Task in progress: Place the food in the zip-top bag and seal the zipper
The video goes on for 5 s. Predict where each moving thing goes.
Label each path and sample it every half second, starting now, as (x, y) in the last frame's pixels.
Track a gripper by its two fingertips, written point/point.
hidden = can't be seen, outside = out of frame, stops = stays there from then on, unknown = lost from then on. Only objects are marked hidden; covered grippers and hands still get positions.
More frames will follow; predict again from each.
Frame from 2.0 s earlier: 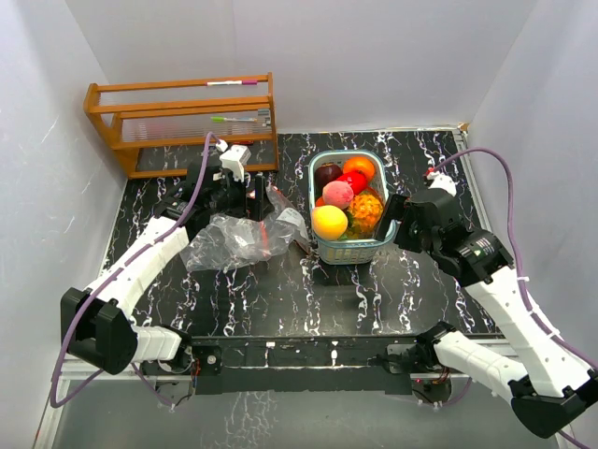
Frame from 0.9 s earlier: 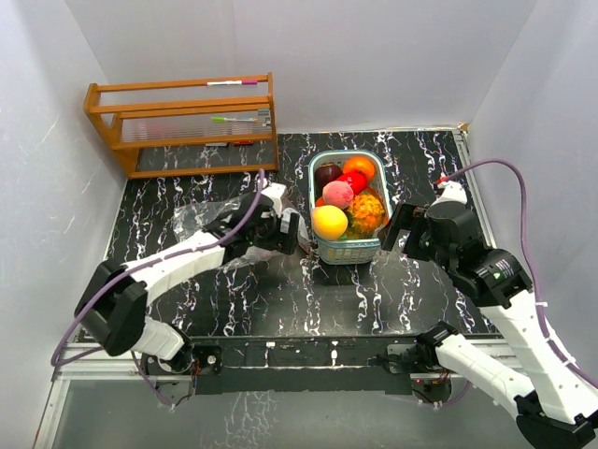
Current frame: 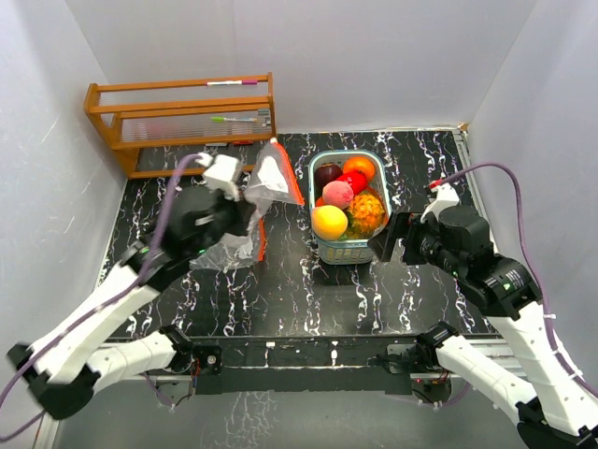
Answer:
clear zip-top bag with orange zipper: (267, 183) (279, 209) (292, 211) (295, 211) (297, 213) (298, 214) (301, 209) (297, 210) (288, 200) stops
robot's left gripper: (254, 205)/(256, 206) (255, 236)/(256, 237) (264, 239)/(264, 241) (268, 239)/(268, 240) (270, 240)/(271, 241) (275, 240)/(276, 242) (268, 233)/(277, 248) (244, 193)/(270, 228) (268, 185)/(293, 207) (270, 189)/(288, 202) (277, 190)/(291, 201)
robot's right gripper: (368, 241)/(401, 240) (334, 214)/(354, 210) (323, 194)/(334, 191) (333, 202)/(341, 196) (323, 194)/(330, 192) (317, 190)/(323, 189) (318, 187)/(319, 187) (312, 192)/(314, 192) (277, 185)/(279, 185) stops

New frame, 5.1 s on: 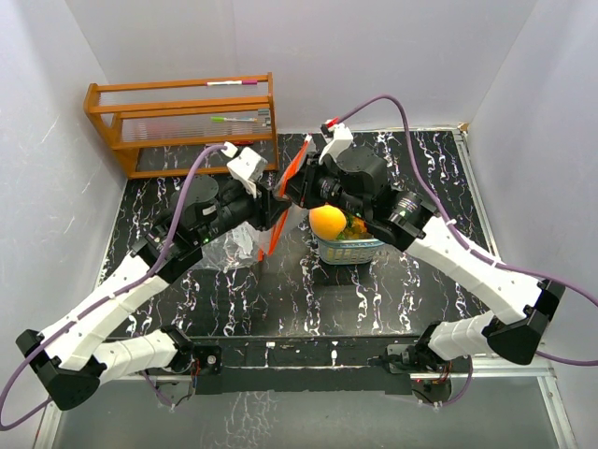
clear zip-top bag with orange zipper: (287, 198) (286, 199) (276, 194) (255, 189) (237, 195) (246, 209) (248, 210) (250, 213) (250, 215) (250, 216) (270, 233)
round yellow fruit: (329, 223) (329, 223) (329, 223) (329, 223) (329, 223) (329, 223) (330, 223) (299, 210) (280, 204) (278, 205) (270, 221)
robot's left gripper: (280, 192)/(290, 200) (279, 196)/(280, 197) (234, 177)/(236, 177) (217, 171)/(218, 171) (219, 191)/(220, 191) (229, 199)/(231, 200) (232, 201)/(234, 202) (238, 204)/(239, 204) (248, 205)/(250, 206) (248, 202)/(249, 202) (258, 218)/(260, 218)
robot's right gripper: (280, 186)/(282, 186) (293, 191)/(295, 190) (325, 204)/(327, 204) (308, 214)/(343, 211) (311, 221)/(348, 219) (315, 224)/(351, 224) (320, 218)/(347, 219) (286, 216)/(312, 210) (251, 211)/(272, 203) (262, 204)/(288, 201) (258, 208)/(292, 202)

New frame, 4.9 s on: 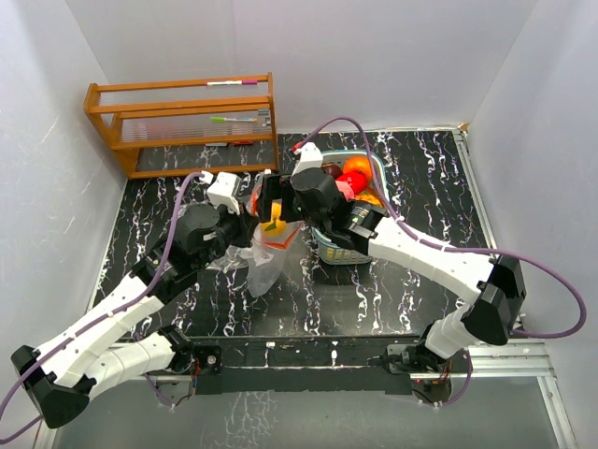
round yellow fruit: (272, 218) (259, 240) (263, 239) (263, 239) (263, 239) (261, 245) (258, 253) (256, 260) (262, 260) stops
pink peach: (340, 193) hidden hidden hidden (333, 186) (303, 203) (277, 221) (268, 231) stops
robot's right gripper: (255, 204)/(289, 199) (295, 201)/(332, 200) (322, 194)/(359, 193) (326, 191)/(355, 191) (327, 183)/(352, 183) (289, 198)/(309, 192) (279, 213)/(301, 210) (277, 208)/(311, 204) (338, 170)/(373, 179) (338, 179)/(370, 189) (340, 178)/(363, 185)

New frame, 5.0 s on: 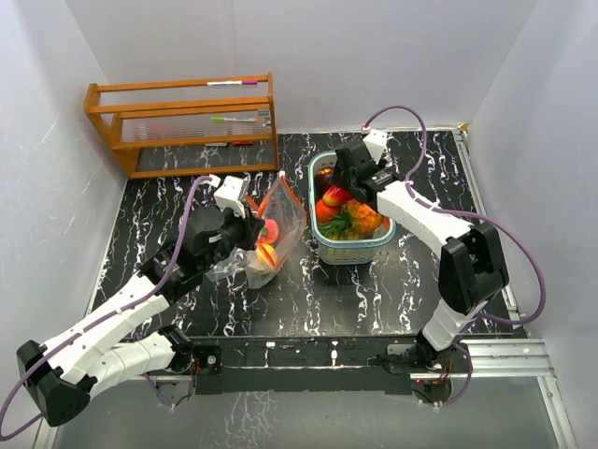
red-yellow mango: (340, 193) (342, 179) (296, 206) (283, 222) (276, 239) stops
orange persimmon: hidden hidden hidden (361, 173) (363, 173) (363, 173) (363, 171) (364, 169) (353, 168) (319, 180) (287, 213)
robot's right gripper: (340, 178)/(362, 184) (346, 157)/(370, 164) (273, 192)/(296, 187) (270, 197)/(303, 192) (323, 170)/(359, 175) (339, 174)/(372, 177) (346, 171)/(378, 175) (355, 170)/(378, 175) (345, 166)/(371, 169) (310, 187)/(331, 179) (282, 220)/(301, 209)

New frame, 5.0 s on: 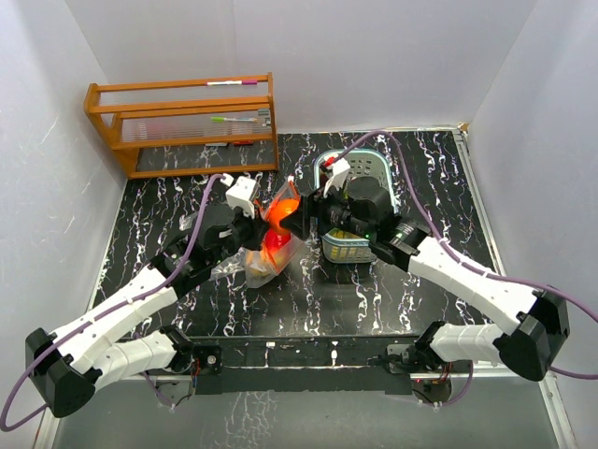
clear zip-top bag with orange zipper: (276, 233) (278, 240) (275, 225) (276, 241) (278, 241) (277, 243) (277, 242) (276, 241) (275, 241) (271, 236) (265, 224)
clear zip-top bag with orange zipper: (224, 240) (224, 240) (224, 237) (224, 231) stops
round yellow fruit: (261, 262) (258, 262) (256, 242) (250, 262) (253, 265) (251, 263) (251, 262) (249, 260) (247, 258) (243, 251) (235, 237)
pink peach: (267, 234) (269, 235) (269, 216) (267, 236) (271, 234) (269, 235) (269, 234) (268, 233) (268, 231) (265, 223) (258, 206)
red-yellow mango: (277, 242) (277, 244) (272, 236) (275, 251) (275, 250) (272, 252) (273, 250) (272, 249) (271, 247) (269, 240) (265, 224)
orange persimmon: (285, 215) (292, 236) (290, 227) (290, 249) (291, 248) (289, 251) (289, 250) (288, 250) (286, 250) (282, 245) (274, 231)
dark red apple: (333, 181) hidden (333, 181) (333, 181) (333, 180) (331, 177) (340, 164) (326, 191) (308, 229) (294, 248) (286, 237)
robot's left gripper: (268, 223)/(270, 223) (269, 219)/(270, 219) (262, 203)/(263, 204) (270, 223)/(271, 223) (267, 222)/(268, 223) (266, 226)/(267, 226) (267, 225)/(269, 225) (271, 219)/(272, 219) (271, 219)/(272, 219) (267, 216)/(268, 217) (255, 197)/(256, 198)
robot's right gripper: (282, 221)/(302, 210) (280, 219)/(310, 206) (310, 193)/(346, 188) (333, 182)/(367, 184) (327, 179)/(357, 180) (324, 179)/(339, 179) (336, 162)/(355, 159) (321, 212)/(333, 201) (280, 243)/(303, 228) (297, 229)/(326, 219) (308, 243)/(333, 237)

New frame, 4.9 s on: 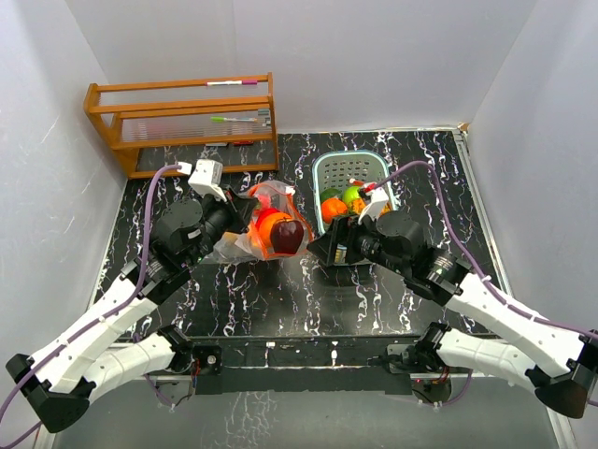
clear zip-top bag with orange zipper: (265, 224) (263, 224) (259, 224) (266, 226) (273, 227) (281, 229) (289, 232) (297, 235) (296, 237) stops
clear zip-top bag with orange zipper: (222, 228) (222, 228) (221, 227) (217, 222) (213, 217) stops
round yellow fruit: (235, 237) (234, 237) (234, 237) hidden hidden hidden hidden (285, 259) stops
pink peach: (259, 205) hidden hidden hidden hidden (273, 224) (278, 228) stops
red-yellow mango: (265, 224) (263, 224) (261, 223) (270, 226) (280, 230) (289, 232) (293, 233) (298, 234) stops
orange persimmon: (276, 230) (271, 232) (268, 234) (272, 239) (276, 244) (282, 249) (289, 252) (296, 255) (298, 255) stops
dark red apple: (287, 236) (282, 238) (277, 239) (275, 243) (273, 247) (277, 251) (290, 256) (303, 261) (307, 264) (309, 266) (313, 266)
robot's left gripper: (255, 198)/(257, 198) (254, 197)/(255, 197) (255, 199)/(256, 199) (249, 218)/(251, 218) (237, 219)/(239, 220) (279, 221)/(280, 221) (282, 225)/(285, 226) (257, 214)/(280, 218) (244, 180)/(262, 189) (241, 182)/(259, 201) (263, 184)/(271, 210)
robot's right gripper: (308, 244)/(334, 238) (295, 246)/(317, 241) (291, 241)/(293, 240) (288, 209)/(290, 209) (315, 222)/(317, 221) (282, 215)/(284, 214) (285, 211)/(287, 211) (307, 221)/(309, 220) (309, 224)/(310, 222) (308, 227)/(309, 226) (311, 230)/(312, 228)

